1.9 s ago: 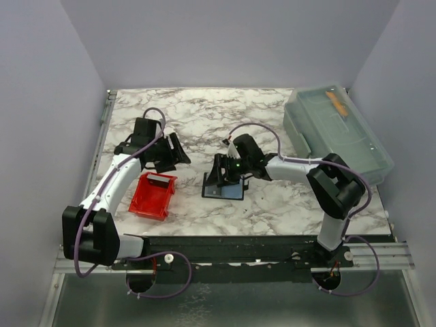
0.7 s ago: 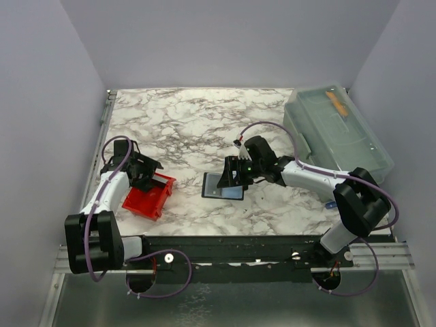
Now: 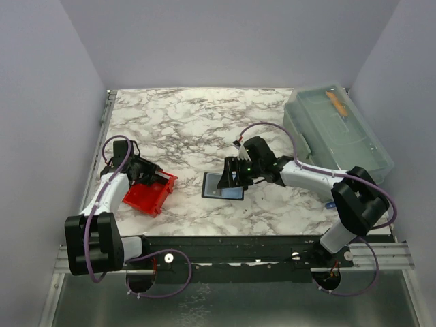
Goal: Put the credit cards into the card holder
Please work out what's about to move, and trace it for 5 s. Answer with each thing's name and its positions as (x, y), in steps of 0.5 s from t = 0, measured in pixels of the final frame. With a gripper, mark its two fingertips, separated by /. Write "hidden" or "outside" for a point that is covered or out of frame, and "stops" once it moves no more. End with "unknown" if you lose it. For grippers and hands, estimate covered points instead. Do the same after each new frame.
red plastic bin: (150, 193) (150, 193) (150, 193) (150, 192) (151, 190) (155, 183) (157, 181) stops
gold card with black stripe: hidden hidden hidden hidden hidden hidden (159, 160) (182, 159) (220, 157) (217, 159) (211, 161)
robot's left gripper: (158, 176)/(161, 169) (159, 176)/(160, 173) (157, 181)/(162, 172) (158, 182)/(163, 171) (160, 175)/(161, 172) (160, 173)/(160, 173) (156, 169)/(156, 169) (183, 146)/(183, 146) (218, 156)/(218, 156) (221, 156)/(221, 156) (169, 157)/(169, 157)
robot's right gripper: (218, 187)/(230, 186) (218, 187)/(230, 186) (218, 187)/(230, 186) (217, 187)/(229, 186) (217, 187)/(229, 186) (217, 187)/(229, 186) (217, 187)/(229, 186) (218, 181)/(230, 181) (225, 161)/(233, 161) (226, 165)/(233, 165) (216, 163)/(226, 164)

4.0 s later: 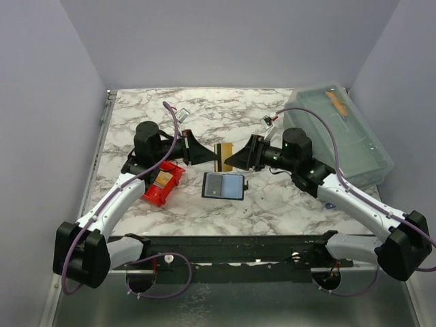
gold card with black stripe: (223, 157) (217, 159) (210, 161) (204, 163) (198, 165) (192, 168) (186, 170) (180, 172) (174, 174) (168, 176) (161, 178)
robot's left gripper: (218, 156)/(218, 156) (221, 156)/(221, 156) (168, 158)/(168, 158) (156, 170)/(156, 170) (152, 170)/(152, 170) (149, 164)/(149, 164) (148, 168)/(148, 168) stops
robot's right gripper: (226, 161)/(233, 161) (226, 165)/(233, 166) (215, 163)/(224, 163) (181, 170)/(191, 167) (167, 176)/(173, 169) (162, 182)/(166, 175) (162, 182)/(166, 176) (160, 183)/(164, 175) (159, 185)/(162, 179) (162, 180)/(164, 176) (158, 180)/(162, 174)

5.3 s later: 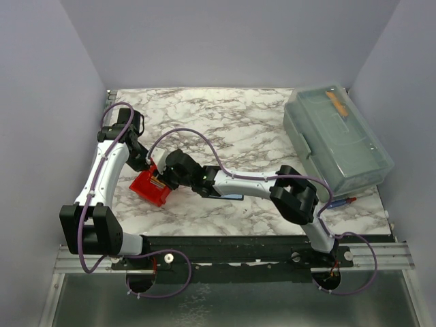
red plastic bin: (153, 185) (154, 186) (155, 186) (156, 186) (156, 187) (157, 187) (158, 188) (159, 188) stops
gold card with black stripe: (157, 180) (159, 178) (161, 176) (162, 174) (164, 172) (166, 171) (168, 169) (169, 167) (171, 165) (173, 163) (174, 161)
robot's left gripper: (147, 168)/(147, 168) (147, 168)/(147, 168) (147, 168)/(147, 168) (147, 169)/(147, 169) (147, 169)/(147, 169) (147, 170)/(147, 170) (147, 170)/(147, 170) (148, 170)/(148, 170) (164, 174)/(164, 174) (167, 177)/(167, 177) (165, 165)/(165, 165)
robot's right gripper: (161, 178)/(163, 174) (161, 177)/(164, 172) (161, 178)/(165, 171) (163, 180)/(168, 170) (162, 183)/(167, 173) (160, 185)/(165, 176) (158, 184)/(163, 175) (159, 188)/(165, 176) (167, 177)/(179, 166) (170, 174)/(182, 166) (171, 182)/(180, 177)

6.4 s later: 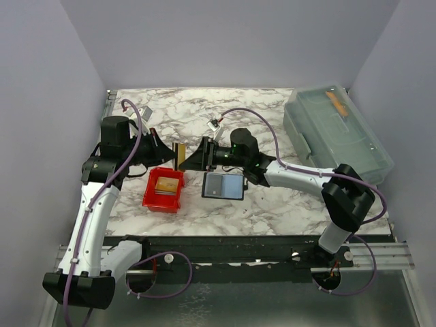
gold card with black stripe: (179, 156) (183, 158) (187, 161) (191, 163) (195, 165) (198, 167) (202, 169) (206, 172) (210, 174) (214, 176) (218, 178)
robot's left gripper: (176, 154)/(176, 154) (175, 156)/(175, 156) (173, 157)/(173, 157) (169, 158)/(169, 158) (165, 159)/(165, 159) (162, 170)/(162, 170) (164, 179)/(164, 179) (162, 182)/(162, 182) (156, 188)/(161, 185) (175, 175)/(185, 170) (210, 185)/(217, 184)
robot's right gripper: (180, 166)/(184, 167) (180, 167)/(184, 167) (180, 168)/(183, 168) (177, 169)/(178, 170) (177, 169)/(177, 169) (175, 176)/(175, 176) (170, 166)/(170, 166) (171, 169)/(171, 169) (181, 162)/(181, 162) (219, 183)/(219, 183) (232, 193)/(232, 193)

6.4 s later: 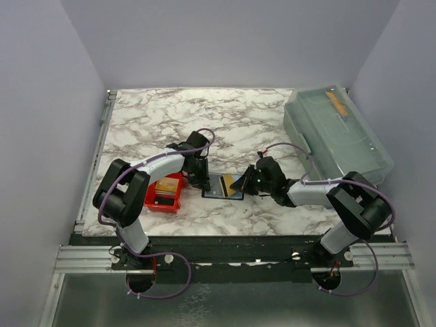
gold card with black stripe: (228, 185) (227, 184) (226, 183) (225, 182) (223, 182) (222, 182) (222, 182) (221, 183) (219, 185) stops
robot's left gripper: (207, 189)/(209, 189) (207, 189)/(209, 189) (207, 189)/(209, 189) (207, 190)/(209, 189) (207, 190)/(209, 189) (208, 190)/(210, 189) (202, 184)/(207, 183) (200, 190)/(201, 190) (202, 190)/(203, 190) (199, 178)/(211, 178) (151, 172)/(169, 159)
robot's right gripper: (232, 185)/(232, 185) (230, 183)/(230, 183) (229, 182)/(229, 182) (229, 181)/(229, 181) (227, 181)/(227, 181) (223, 184)/(224, 184) (221, 183)/(228, 184) (217, 183)/(225, 183) (212, 187)/(219, 187) (218, 181)/(230, 180) (222, 178)/(237, 175)

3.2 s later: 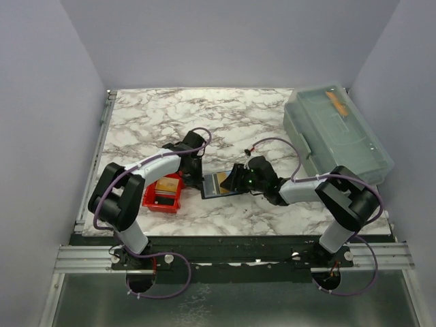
robot's left gripper: (200, 188)/(202, 188) (201, 190)/(202, 190) (202, 189)/(205, 189) (183, 159)/(203, 156) (154, 187)/(168, 169) (158, 193)/(167, 176) (162, 194)/(170, 177) (160, 183)/(162, 179) (159, 182)/(164, 176) (158, 183)/(168, 171) (161, 186)/(167, 177)
robot's right gripper: (222, 183)/(230, 184) (212, 187)/(219, 186) (213, 187)/(221, 186) (223, 179)/(237, 176) (222, 179)/(236, 176) (225, 180)/(240, 177) stops

